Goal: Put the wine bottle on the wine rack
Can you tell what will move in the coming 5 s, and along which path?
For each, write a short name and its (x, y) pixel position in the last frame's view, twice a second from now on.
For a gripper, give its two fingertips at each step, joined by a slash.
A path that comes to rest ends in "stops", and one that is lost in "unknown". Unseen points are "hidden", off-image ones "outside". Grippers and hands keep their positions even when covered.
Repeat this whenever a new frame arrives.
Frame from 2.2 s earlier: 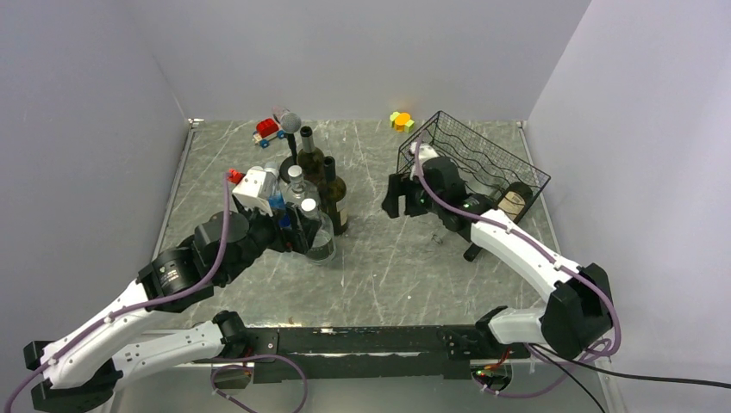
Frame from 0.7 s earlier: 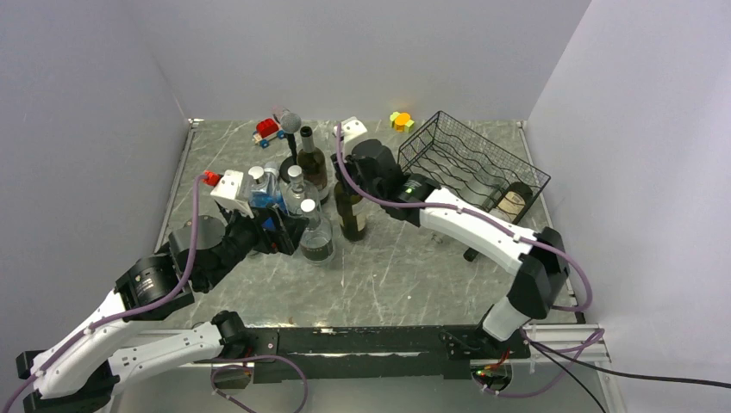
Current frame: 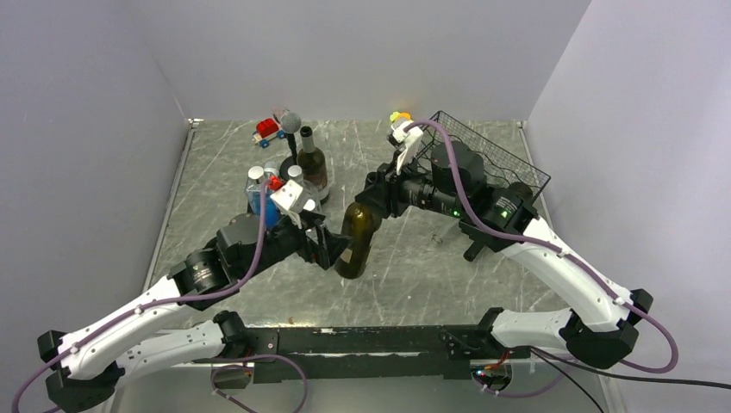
dark green wine bottle: (360, 232) (346, 251) (341, 253) (337, 239) (332, 222) (338, 223) (343, 219) (346, 213) (348, 207) (351, 196) (357, 188)
robot's left gripper: (324, 218)/(351, 238) (343, 236)/(362, 263) (347, 240)/(364, 268) (345, 257)/(355, 283) (317, 233)/(332, 264) (302, 198)/(310, 233) (319, 184)/(317, 217) (331, 172)/(326, 202) (336, 166)/(328, 194) (336, 158)/(330, 192) (331, 151)/(332, 185)
robot's right gripper: (357, 196)/(364, 188) (347, 212)/(352, 204) (345, 210)/(350, 203) (349, 208)/(353, 200) (361, 205)/(377, 179) (373, 186)/(389, 163) (370, 216)/(386, 190) (367, 241)/(380, 221) (363, 247)/(374, 232) (366, 239)/(379, 228) (388, 217)/(396, 214)

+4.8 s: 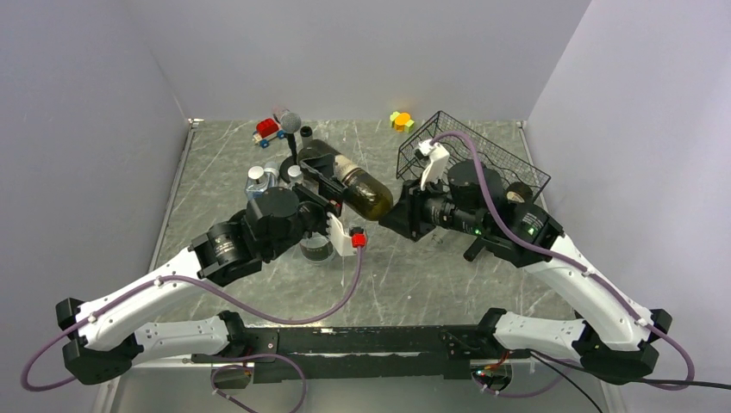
dark green wine bottle: (354, 186) (361, 190) (374, 198) (388, 205) (407, 207) (423, 207) (431, 209) (438, 202) (444, 190) (448, 183) (449, 181)
robot's left gripper: (333, 157)/(330, 191) (338, 151)/(340, 186) (321, 147)/(342, 187) (290, 158)/(329, 188) (278, 175)/(315, 197) (285, 181)/(321, 202) (283, 183)/(320, 204) (283, 183)/(320, 204) stops
robot's right gripper: (382, 218)/(390, 214) (388, 223)/(396, 220) (400, 230)/(409, 228) (398, 235)/(407, 234) (412, 239)/(420, 240) (420, 239)/(429, 241) (427, 242)/(435, 245) (426, 233)/(434, 237) (423, 213)/(430, 218) (430, 205)/(437, 209) (424, 199)/(442, 209)

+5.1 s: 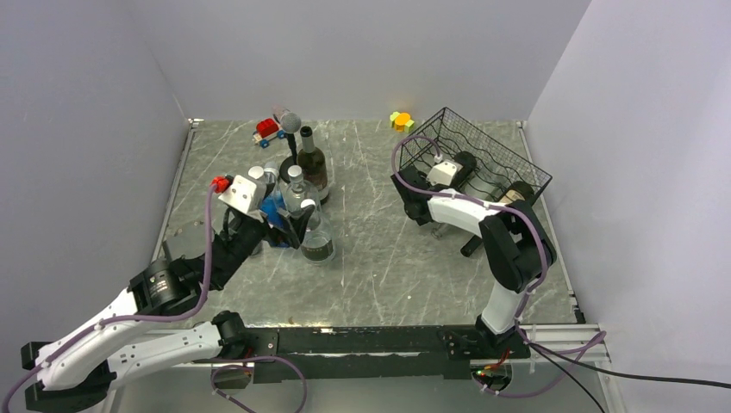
robot's left gripper: (276, 185)/(313, 204) (265, 186)/(303, 205) (258, 189)/(296, 207) (255, 189)/(293, 207) (254, 190)/(292, 207) (253, 190)/(291, 206) (249, 190)/(288, 205) (250, 191)/(289, 202) (216, 179)/(251, 191) (217, 186)/(252, 199) (210, 190)/(244, 203)
robot's right gripper: (422, 199)/(442, 209) (413, 191)/(442, 204) (404, 211)/(426, 221) (409, 218)/(418, 222) (410, 212)/(418, 217) (407, 196)/(432, 213) (384, 183)/(416, 190) (323, 193)/(346, 174) (270, 197)/(286, 166) (254, 206)/(265, 175) (251, 207)/(259, 186)

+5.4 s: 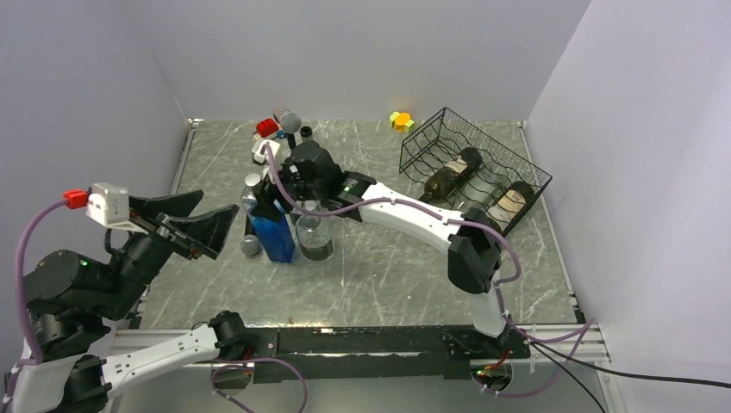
square blue glass bottle: (270, 224) (280, 216) (308, 229) (336, 250) (334, 258) (342, 254) (337, 245) (327, 235) (329, 244) (323, 266) (317, 261)
robot's left gripper: (203, 191)/(236, 204) (198, 192)/(227, 211) (280, 218)/(304, 250) (326, 250)/(333, 292) (339, 262)/(341, 301) (345, 267)/(347, 297) (313, 228)/(325, 256) (272, 183)/(292, 210) (300, 214)/(306, 241) (299, 233)/(298, 258) (295, 229)/(293, 252)
robot's right gripper: (251, 211)/(261, 191) (262, 189)/(273, 167) (312, 218)/(317, 190) (328, 236)/(329, 207) (333, 246)/(329, 216) (338, 244)/(335, 213) (342, 236)/(345, 189) (348, 222)/(361, 183) (355, 191)/(383, 180) (351, 218)/(370, 199) (333, 265)/(348, 243)

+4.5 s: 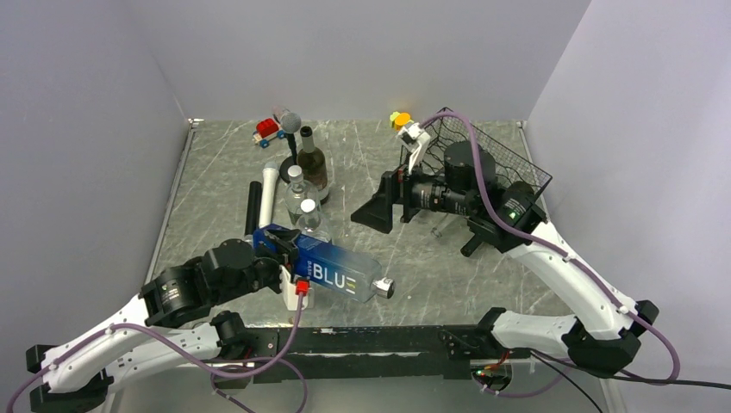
square blue glass bottle: (323, 266) (318, 261) (314, 256) (313, 255) (311, 251) (313, 250) (324, 241) (345, 221) (366, 188) (382, 194) (392, 210)
robot's left gripper: (299, 233)/(299, 258) (295, 230)/(293, 253) (292, 227)/(290, 250) (290, 227)/(288, 249) (286, 224)/(286, 246) (287, 224)/(286, 246) (284, 202)/(291, 236) (270, 189)/(287, 223) (262, 183)/(292, 217) (260, 188)/(296, 218) (266, 193)/(301, 221)
robot's right gripper: (352, 215)/(372, 197) (334, 263)/(348, 241) (331, 282)/(343, 265) (329, 280)/(342, 266) (330, 279)/(345, 263) (331, 276)/(345, 262) (346, 270)/(361, 255) (365, 255)/(382, 241) (375, 217)/(398, 209) (376, 221)/(401, 219) (379, 234)/(402, 236)

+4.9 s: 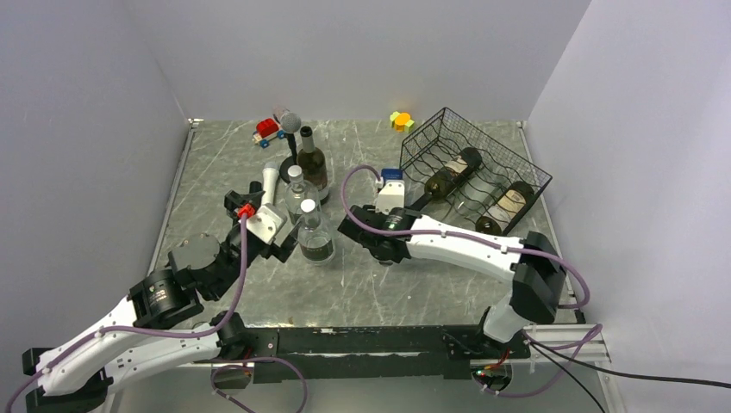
square blue glass bottle: (391, 210) (402, 204) (408, 193) (414, 182) (418, 173) (423, 164) (425, 160) (425, 163) stops
robot's right gripper: (378, 233)/(401, 234) (385, 224)/(406, 229) (386, 210)/(406, 218) (391, 196)/(410, 205) (398, 182)/(416, 190) (402, 175)/(419, 183) (404, 174)/(421, 181) (398, 173)/(419, 181) (390, 159)/(419, 169) (360, 151)/(392, 151) (320, 178)/(346, 167)

